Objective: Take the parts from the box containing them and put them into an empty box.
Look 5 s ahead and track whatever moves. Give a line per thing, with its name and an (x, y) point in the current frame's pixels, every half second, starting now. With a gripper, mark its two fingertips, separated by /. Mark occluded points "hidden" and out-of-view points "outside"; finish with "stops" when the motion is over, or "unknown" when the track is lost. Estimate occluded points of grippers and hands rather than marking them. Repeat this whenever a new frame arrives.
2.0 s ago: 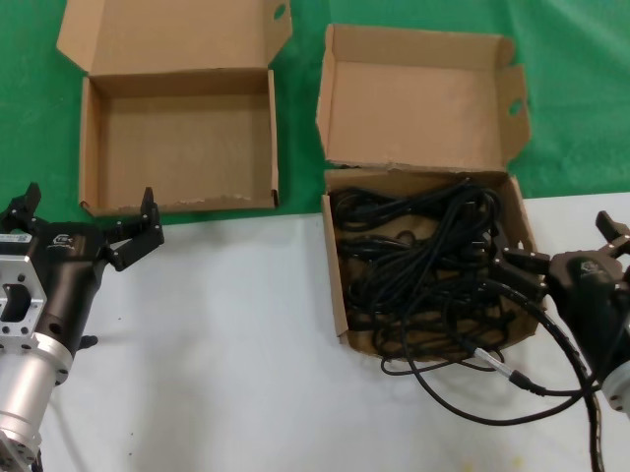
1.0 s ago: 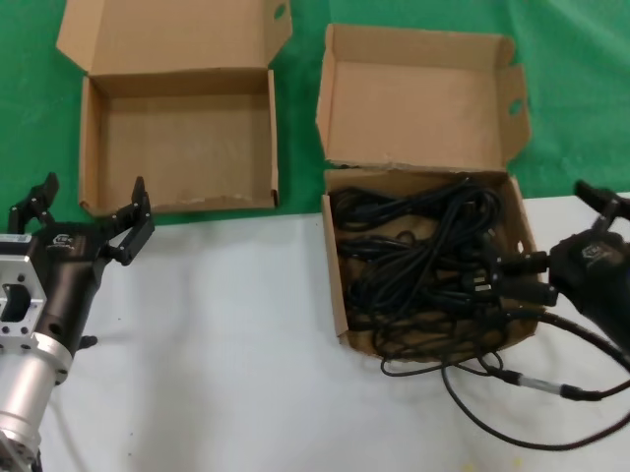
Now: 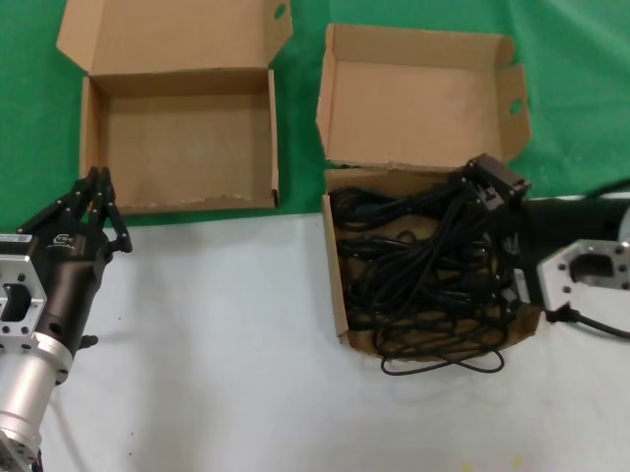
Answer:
bundled black power cable: (425, 250) (425, 250) (423, 251) (417, 251) (390, 210) (270, 130) (205, 104) (189, 115) stops
robot's left gripper: (90, 170)/(109, 171) (96, 170)/(103, 170) (96, 170)/(103, 170) (96, 170)/(103, 170) (96, 170)/(103, 170) (96, 170)/(103, 170) (96, 170)/(103, 170) (96, 170)/(103, 170) (96, 170)/(104, 170) (89, 172)/(107, 173) (70, 177)/(120, 179)
robot's right gripper: (467, 288)/(438, 191) (448, 271)/(421, 193) (437, 265)/(420, 216) (427, 261)/(419, 239) (398, 211)/(395, 196) (280, 131)/(277, 116) (219, 92)/(216, 72) (261, 67)/(265, 21) (311, 87)/outside (324, 110)/(379, 7) (349, 131)/(428, 41)

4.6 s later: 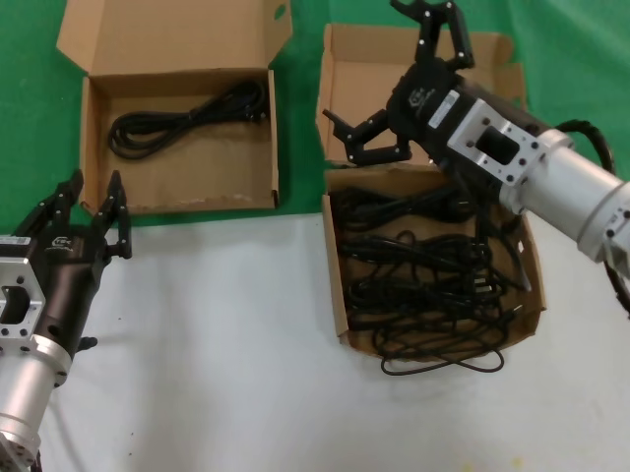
robot's left gripper: (87, 173)/(108, 173) (64, 179)/(124, 181) (44, 187)/(134, 190) (31, 195)/(140, 197) stops
robot's right gripper: (328, 115)/(389, 13) (356, 135)/(438, 49) (394, 158)/(487, 95) (439, 188)/(538, 149) (483, 221)/(585, 204) stops

